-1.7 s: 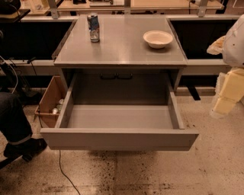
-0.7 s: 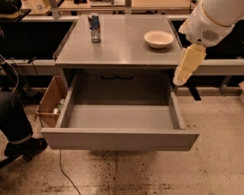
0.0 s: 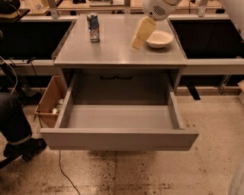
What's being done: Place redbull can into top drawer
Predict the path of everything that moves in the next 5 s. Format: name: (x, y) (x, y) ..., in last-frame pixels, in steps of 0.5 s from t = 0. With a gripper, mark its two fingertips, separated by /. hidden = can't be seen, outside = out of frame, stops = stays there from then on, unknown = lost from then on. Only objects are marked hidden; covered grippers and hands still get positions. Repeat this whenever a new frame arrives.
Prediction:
blue and silver Red Bull can: (94, 28) (94, 28) (94, 28) (94, 28) (94, 28) (94, 28) (94, 28) (94, 28) (94, 28) (99, 20) (100, 13)
robot gripper: (133, 50)/(136, 39) (125, 44)/(129, 36) (116, 39)/(121, 32) (104, 31)/(111, 26) (93, 25)/(101, 21) (84, 23)/(95, 17) (78, 25)/(91, 17) (76, 26)/(92, 18) (85, 28)/(97, 24) (91, 20)/(102, 18) (92, 11)/(103, 11)

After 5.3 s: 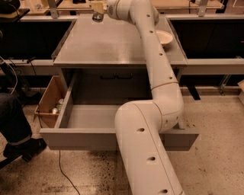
blue and silver Red Bull can: (99, 8) (98, 8) (101, 14) (99, 15) (99, 16) (101, 16) (105, 18) (110, 23) (111, 29) (113, 35) (116, 40)
robot gripper: (91, 5)/(102, 7) (91, 5)/(102, 8) (92, 10)/(102, 13) (89, 13)/(100, 15) (90, 14)/(101, 17) (92, 16)/(105, 19) (96, 18)/(109, 21) (102, 23)/(115, 27) (102, 28)/(116, 33) (104, 34)/(118, 38) (108, 39)/(122, 44)

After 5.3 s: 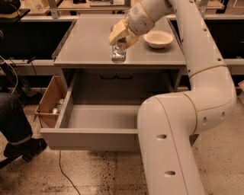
blue and silver Red Bull can: (119, 44) (126, 50) (135, 56) (138, 64) (135, 68) (127, 71) (118, 85) (116, 99) (112, 107) (108, 111) (106, 112)
robot gripper: (110, 42)/(125, 47) (118, 47)/(134, 53) (126, 52)/(143, 58) (129, 60)/(146, 67) (126, 65)/(143, 71) (118, 69)/(134, 74) (109, 84)/(125, 87) (108, 98)/(123, 100) (104, 107)/(119, 107) (101, 111)/(115, 111) (99, 112)/(113, 111)

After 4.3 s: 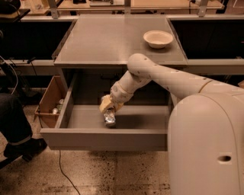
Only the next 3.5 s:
blue and silver Red Bull can: (108, 111) (107, 112) (106, 112) (102, 115) (95, 115) (102, 114) (109, 113) (113, 112)
robot gripper: (101, 110)/(115, 110) (100, 111)/(114, 111) (98, 112)/(112, 112) (92, 111)/(112, 115) (86, 107)/(118, 114) (97, 98)/(125, 109) (108, 89)/(131, 104) (115, 83)/(136, 100)

